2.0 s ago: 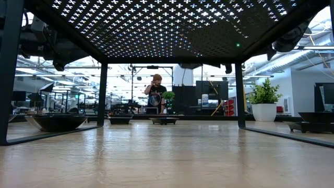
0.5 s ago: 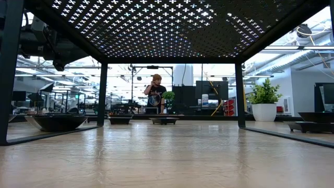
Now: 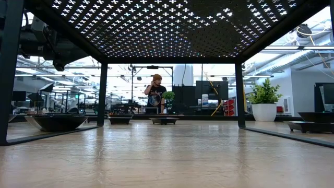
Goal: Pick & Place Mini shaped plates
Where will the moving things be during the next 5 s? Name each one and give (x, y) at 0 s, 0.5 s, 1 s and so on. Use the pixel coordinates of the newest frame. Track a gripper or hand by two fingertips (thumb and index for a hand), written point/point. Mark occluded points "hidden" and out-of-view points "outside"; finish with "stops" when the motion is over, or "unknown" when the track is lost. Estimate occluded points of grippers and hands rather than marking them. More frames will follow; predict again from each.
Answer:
small potted topiary: (169, 101) (169, 101) (169, 101) (169, 101) (166, 100) (154, 98) (137, 98) (130, 100) (128, 101) stops
right gripper: (201, 11)/(211, 10) (210, 23)/(222, 23) (211, 29)/(224, 29) (224, 26)/(235, 26) (244, 26)/(254, 26) (280, 50)/(286, 50) (308, 98)/(312, 98) (320, 115)/(325, 115) (320, 117)/(325, 117) (320, 119)/(326, 120) (322, 121)/(327, 122)
hand on the left: (153, 84)/(154, 81) (152, 81)/(153, 79) (153, 82)/(154, 80) (160, 96)/(162, 97) (165, 104)/(166, 106) (155, 102)/(155, 103) (138, 102)/(136, 103) (131, 105)/(129, 107) (129, 105)/(127, 107) (129, 105)/(127, 107) (139, 99)/(136, 100)

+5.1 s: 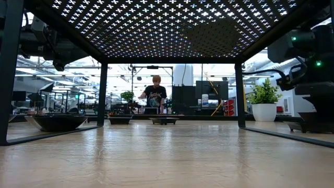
black angular bowl: (319, 119) (310, 119) (303, 119) (295, 119) (292, 120) (280, 111) (251, 90) (221, 69) (214, 54) (213, 40) (213, 38)
black footed rectangular plate: (312, 127) (312, 127) (309, 127) (306, 127) stops
right gripper: (323, 122)/(328, 122) (314, 122)/(319, 123) (305, 122)/(310, 123) (296, 122)/(301, 122) (293, 122)/(298, 122) (282, 113)/(286, 113) (251, 91)/(256, 91) (221, 70)/(226, 68) (213, 53)/(218, 52) (210, 37)/(215, 37) (210, 35)/(216, 35)
hand on the left: (141, 97)/(139, 98) (153, 104)/(154, 105) (150, 105)/(150, 107) (147, 107)/(146, 108) (146, 107)/(145, 109) (147, 106)/(146, 108) (151, 104)/(151, 106) (154, 102)/(156, 104) stops

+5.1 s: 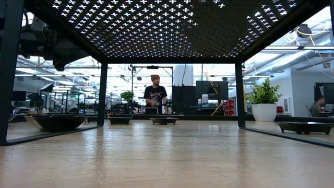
black footed rectangular plate: (305, 127) (305, 127) (305, 127) (305, 127) (305, 127) (304, 127) (307, 127) (313, 127) (321, 107) (320, 69) hidden
right gripper: (210, 36)/(217, 36) (211, 33)/(224, 33) (229, 29)/(242, 29) (266, 40)/(275, 40) (297, 90)/(303, 91) (306, 116)/(314, 118) (309, 127)/(317, 128) (310, 127)/(316, 128) (315, 108)/(319, 109) (316, 68)/(320, 69) outside
hand on the left: (154, 102)/(155, 104) (154, 102)/(155, 104) (152, 103)/(153, 105) (146, 106)/(145, 108) (146, 105)/(145, 108) (146, 105)/(145, 107) (149, 102)/(149, 104) (154, 98)/(155, 99) (156, 96)/(158, 97) stops

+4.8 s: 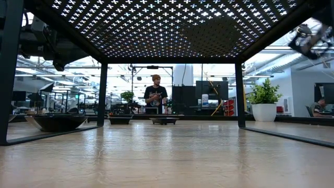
black footed rectangular plate: (311, 45) hidden (239, 7) (234, 5) (230, 6) (223, 6) stops
right gripper: (311, 42)/(316, 44) outside (239, 5)/(244, 5) (235, 4)/(242, 4) (235, 3)/(242, 3) outside outside outside outside outside outside

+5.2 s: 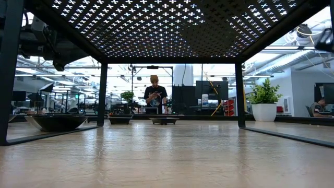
left gripper: (104, 52)/(109, 52) (104, 52)/(109, 52) (104, 52)/(109, 52) (104, 52)/(109, 52) (104, 52)/(109, 52) (104, 52)/(109, 52) (104, 52)/(109, 52) (104, 52)/(109, 52) (97, 61)/(103, 60) (88, 73)/(96, 70) (81, 85)/(90, 82)
right gripper: outside outside outside outside (243, 8)/(253, 8) outside (278, 47)/(282, 46) (259, 43)/(264, 42) (256, 43)/(260, 42) stops

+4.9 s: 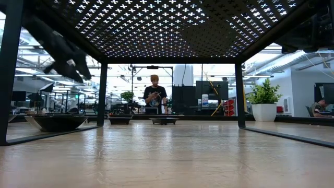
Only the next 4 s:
small black plate: (95, 119) (95, 119) (94, 119) (93, 93) (92, 60) (91, 34) hidden hidden (137, 6)
left gripper: (81, 82)/(90, 78) (81, 98)/(89, 96) (80, 114)/(89, 113) (81, 91)/(89, 90) (83, 58)/(89, 57) (83, 32)/(90, 30) outside outside (130, 4)/(138, 3)
right gripper: (256, 43)/(260, 42) (256, 43)/(260, 42) (256, 43)/(260, 42) (256, 43)/(260, 42) (256, 43)/(260, 42) (256, 43)/(260, 42) (256, 43)/(260, 42) (256, 43)/(260, 42) (264, 34)/(268, 33)

